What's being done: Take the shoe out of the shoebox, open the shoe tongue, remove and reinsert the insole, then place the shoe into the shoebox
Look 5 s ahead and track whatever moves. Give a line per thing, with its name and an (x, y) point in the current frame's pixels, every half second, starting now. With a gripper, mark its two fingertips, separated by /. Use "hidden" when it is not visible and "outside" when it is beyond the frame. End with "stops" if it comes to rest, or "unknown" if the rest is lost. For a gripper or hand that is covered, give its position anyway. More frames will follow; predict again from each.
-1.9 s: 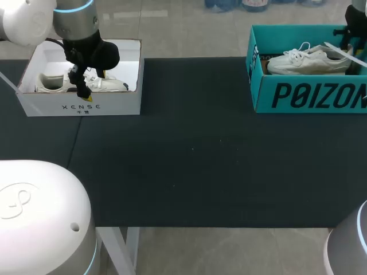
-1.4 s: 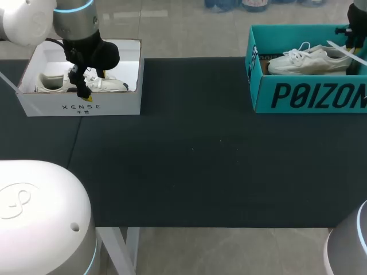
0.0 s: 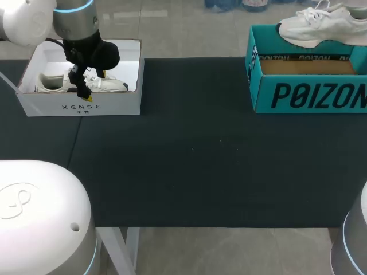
white sneaker: (326, 27) (316, 59) (300, 89) (276, 117) (262, 132) (256, 137) (251, 144) (249, 144) stops
robot's right gripper: outside outside (354, 80)/(357, 81) (328, 108)/(331, 108) (310, 119)/(313, 119) (307, 128)/(309, 129) (298, 136)/(301, 137) (294, 136)/(297, 137) (287, 134)/(304, 137) (289, 119)/(318, 119) (295, 132)/(319, 121)

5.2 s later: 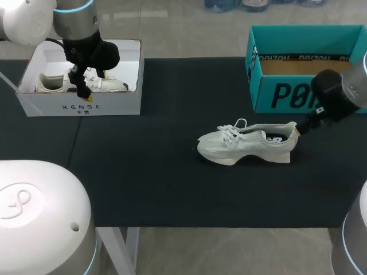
robot's right gripper: (297, 133)/(320, 122) (311, 130)/(329, 113) (329, 142)/(332, 120) (338, 145)/(326, 121) (340, 143)/(325, 121) (336, 142)/(324, 120) (331, 153)/(325, 130) (327, 153)/(319, 131) (321, 155)/(315, 133) (309, 153)/(304, 131) (300, 154)/(295, 132)

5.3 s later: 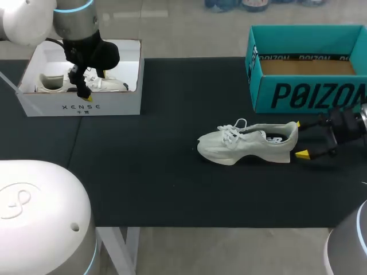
robot's left gripper: (100, 79)/(89, 100) (100, 79)/(89, 100) (100, 79)/(89, 100) (100, 79)/(89, 100) (100, 79)/(89, 100) (100, 79)/(89, 100) (106, 82)/(96, 103) (144, 103)/(149, 125) (158, 110)/(168, 130) (160, 110)/(169, 130) (172, 117)/(191, 134)
robot's right gripper: (296, 155)/(290, 133) (292, 156)/(287, 135) (287, 159)/(283, 138) (286, 158)/(282, 138) stops

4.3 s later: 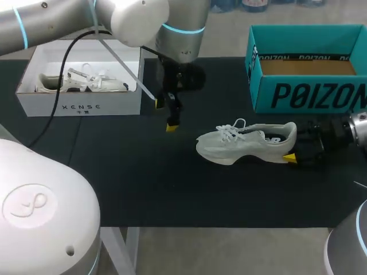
robot's left gripper: (160, 110)/(169, 130) (161, 111)/(174, 130) (187, 128)/(212, 142) (218, 129)/(246, 141) (233, 130)/(261, 140) (238, 135)/(267, 142) (244, 129)/(272, 135) (250, 134)/(278, 138) (246, 138)/(273, 142) (245, 133)/(272, 137) (250, 134)/(267, 138)

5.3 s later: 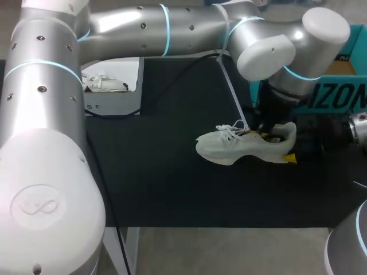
robot's left gripper: (254, 135)/(259, 136) (244, 131)/(245, 131) (226, 130)/(229, 130) (223, 130)/(243, 132) (232, 130)/(233, 130) (218, 136)/(219, 137) (211, 133)/(233, 135) (224, 117)/(250, 128) (234, 121)/(251, 142) (240, 122)/(242, 144) (258, 127)/(256, 132)

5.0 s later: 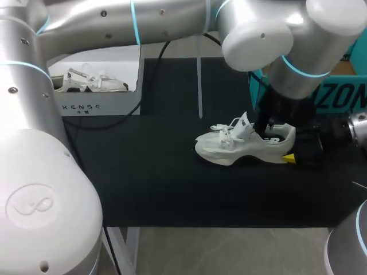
robot's left gripper: (258, 127)/(256, 132) (258, 131)/(258, 131) (264, 129)/(264, 129) (262, 133)/(262, 133) (259, 143)/(259, 143) (260, 145)/(259, 146) (261, 141)/(259, 148) (261, 144)/(259, 152) (262, 145)/(260, 149) (259, 147)/(259, 147) (260, 143)/(260, 143)

